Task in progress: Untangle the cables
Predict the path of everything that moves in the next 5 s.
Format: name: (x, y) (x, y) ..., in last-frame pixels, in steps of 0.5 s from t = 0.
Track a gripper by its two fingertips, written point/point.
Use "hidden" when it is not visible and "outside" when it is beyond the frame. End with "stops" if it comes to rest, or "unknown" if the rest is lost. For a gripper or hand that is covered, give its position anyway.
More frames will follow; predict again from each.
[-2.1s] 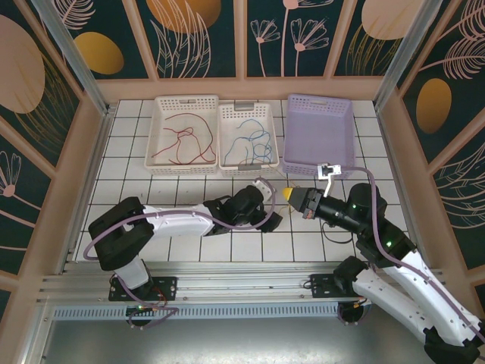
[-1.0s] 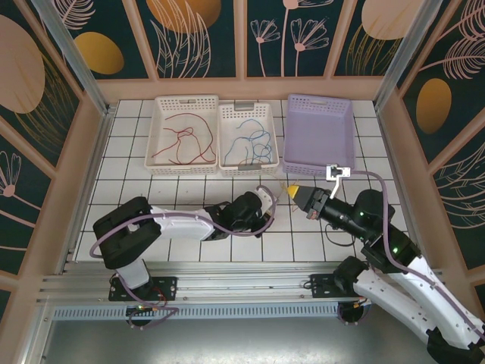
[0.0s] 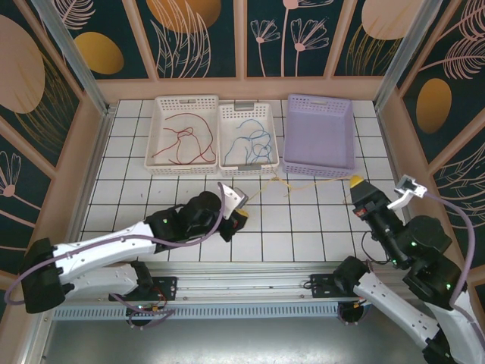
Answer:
yellow cable: (268, 184) (242, 180) (221, 170) (200, 163) (179, 157) (180, 149) (199, 155) (202, 157) (205, 159) stops
thin orange-yellow cable: (318, 184) (300, 185) (341, 184) (330, 185) (318, 186) (282, 187) (239, 202) (234, 198) (230, 197) (225, 201) (223, 202)
robot's left gripper: (247, 216)/(247, 216) (218, 203)/(219, 203) (191, 188)/(191, 188) (170, 182)/(170, 182) (149, 178)/(150, 178) (155, 176)/(156, 176) (181, 177)/(181, 177) (187, 180)/(188, 180) stops
robot's right gripper: (352, 177)/(352, 177) (380, 179)/(380, 179) (418, 187)/(418, 188) (425, 196)/(425, 196) (416, 198)/(416, 198) (351, 188)/(351, 188) (275, 187)/(275, 187) (241, 192)/(241, 192) (230, 198)/(230, 198) (228, 202)/(228, 201) (224, 207)/(224, 206)

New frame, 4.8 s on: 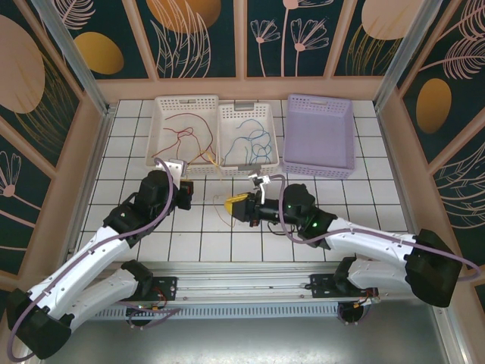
thin orange-yellow cable: (224, 202) (221, 202) (235, 200) (248, 199) (239, 202) (234, 200) (219, 208) (214, 209) stops
robot's right gripper: (226, 204)/(227, 202) (223, 207)/(223, 206) (223, 204)/(223, 204) (263, 194)/(263, 194) (269, 198)/(269, 198) (242, 203)/(244, 201) (237, 206)/(241, 202) (235, 197)/(247, 190) (234, 187)/(235, 186) (247, 188)/(252, 186) (235, 199)/(248, 192)

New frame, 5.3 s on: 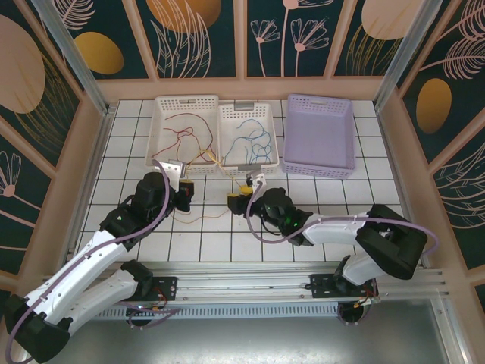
yellow cable: (206, 158) (207, 157) (208, 157) (208, 157) (208, 157) (208, 157) (208, 157) (209, 157) (210, 158) (220, 151) (236, 140)
thin orange-yellow cable: (213, 208) (229, 207) (272, 202) (296, 176) (301, 140) (311, 118) (317, 124) (319, 143) (316, 147) stops
robot's left gripper: (191, 183)/(191, 183) (191, 183)/(191, 183) (191, 184)/(191, 184) (191, 184)/(191, 184) (191, 185)/(192, 185) (192, 185)/(192, 185) (192, 185)/(192, 185) (192, 186)/(193, 186) (193, 186)/(194, 186) (204, 171)/(205, 171) (227, 161)/(227, 161)
robot's right gripper: (229, 194)/(240, 188) (250, 179)/(250, 179) (316, 164)/(316, 164) (332, 150)/(332, 150) (326, 92)/(326, 92) (338, 62)/(339, 62) (350, 64)/(350, 64) (348, 91)/(348, 91) (339, 127)/(339, 127) (329, 143)/(337, 147) (323, 126)/(334, 131)

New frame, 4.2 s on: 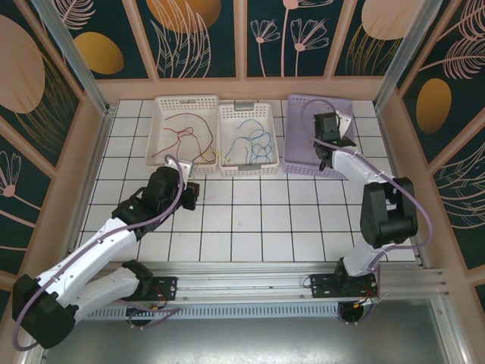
yellow cable: (210, 158) (226, 147) (242, 136) (265, 122) (314, 95) (320, 119) (324, 135) (323, 140) stops
robot's left gripper: (196, 185)/(196, 185) (211, 165)/(211, 165) (234, 162)/(235, 162) (252, 151)/(253, 151) (304, 127)/(304, 127) (319, 138)/(319, 138) (314, 139)/(327, 138) (301, 101)/(325, 103) (215, 126)/(245, 126) (148, 175)/(177, 169) (132, 173)/(160, 164)
robot's right gripper: (333, 138)/(335, 139) (326, 139)/(337, 144) (320, 122)/(330, 127) (325, 120)/(337, 126) (340, 130)/(355, 137) (346, 139)/(361, 146) (339, 150)/(355, 156) (335, 150)/(360, 161) (338, 164)/(365, 177) (341, 173)/(366, 184) (336, 168)/(361, 175)

